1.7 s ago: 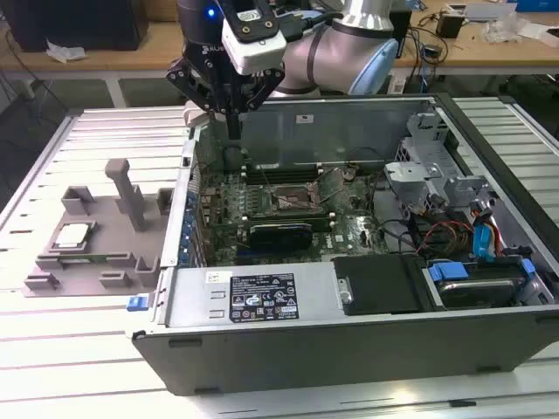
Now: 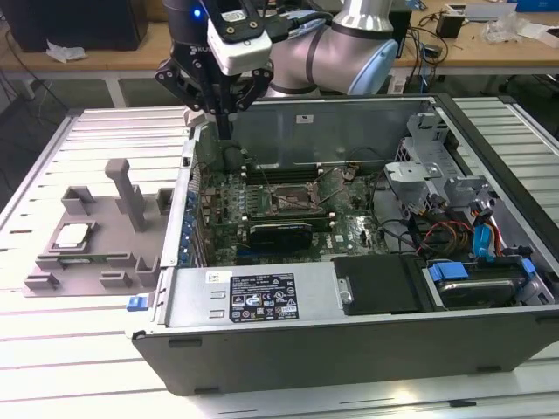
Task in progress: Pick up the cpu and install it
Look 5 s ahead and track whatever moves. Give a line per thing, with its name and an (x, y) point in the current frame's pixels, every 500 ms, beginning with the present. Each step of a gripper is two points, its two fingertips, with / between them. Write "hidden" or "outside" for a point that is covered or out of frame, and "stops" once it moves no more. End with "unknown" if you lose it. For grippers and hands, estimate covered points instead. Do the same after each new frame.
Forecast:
gripper: (227, 142)/(227, 142) (218, 142)/(218, 142) (212, 142)/(211, 142) (204, 143)/(204, 143) (195, 143)/(195, 143) (179, 144)/(179, 144) (165, 144)/(164, 144) (150, 145)/(149, 145) (136, 146)/(136, 146) (120, 146)/(119, 146) (106, 147)/(105, 147)

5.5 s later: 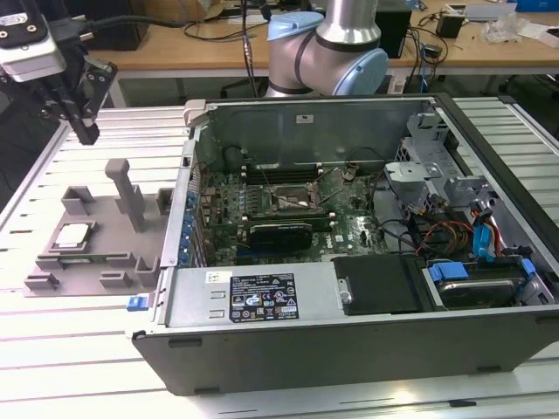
gripper: (92, 148)/(91, 148) (82, 149)/(81, 149) (74, 150)/(74, 150) (64, 151)/(64, 151) (63, 157)/(63, 157) (63, 161)/(63, 161) (65, 167)/(65, 167) (67, 173)/(66, 173) (70, 181)/(69, 181) stops

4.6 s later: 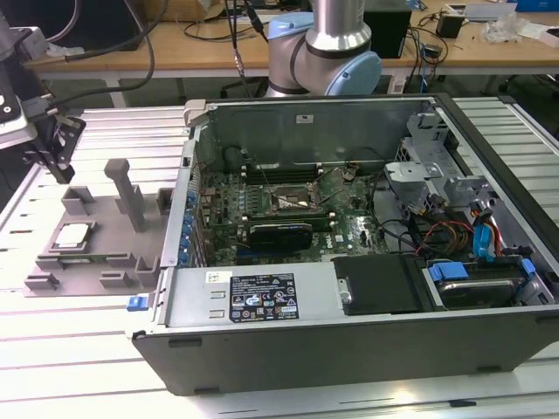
gripper: (69, 185)/(69, 185) (69, 185)/(68, 185) (68, 185)/(68, 185) (68, 186)/(67, 186) (65, 190)/(64, 190) (62, 193)/(62, 193) (59, 199)/(59, 199) (59, 206)/(58, 206) (61, 211)/(60, 211) (63, 218)/(62, 218) (65, 225)/(64, 225)

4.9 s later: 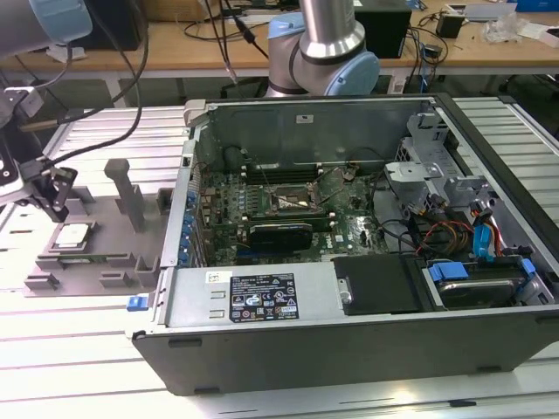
gripper: (64, 224)/(64, 224) (66, 229)/(66, 229) (68, 233)/(68, 233) (69, 234)/(69, 234) (70, 234)/(68, 234) (79, 233)/(59, 234) (83, 233)/(55, 234) (85, 236)/(58, 238) (87, 236)/(55, 237) (89, 239)/(58, 240) (91, 239)/(60, 240)

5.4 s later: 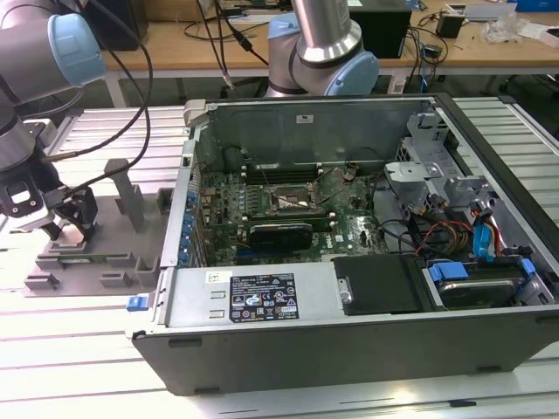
square silver CPU: (73, 235) (73, 235) (73, 235) (73, 235) (73, 235) (73, 235) (73, 235) (71, 232) (67, 228) (64, 222) (60, 217)
gripper: (92, 239)/(61, 240) (92, 239)/(61, 240) (92, 238)/(61, 240) (91, 238)/(61, 239) (92, 238)/(61, 239) (92, 237)/(62, 239) (90, 238)/(64, 239) (90, 237)/(63, 238) (86, 231)/(59, 233) (83, 227)/(56, 228) (80, 222)/(52, 223)

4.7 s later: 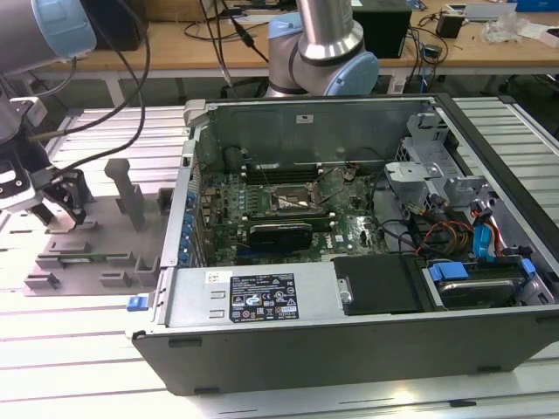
square silver CPU: (62, 220) (59, 215) (55, 211) (52, 206) (48, 201) (44, 195) (41, 189) (37, 184) (32, 179) (29, 173) (19, 160)
gripper: (82, 225)/(54, 226) (78, 218)/(50, 220) (75, 214)/(47, 216) (73, 210)/(44, 212) (69, 205)/(40, 207) (66, 201)/(37, 202) (62, 195)/(32, 196) (59, 189)/(28, 190) (55, 183)/(24, 185) (51, 177)/(19, 179) (43, 165)/(11, 167)

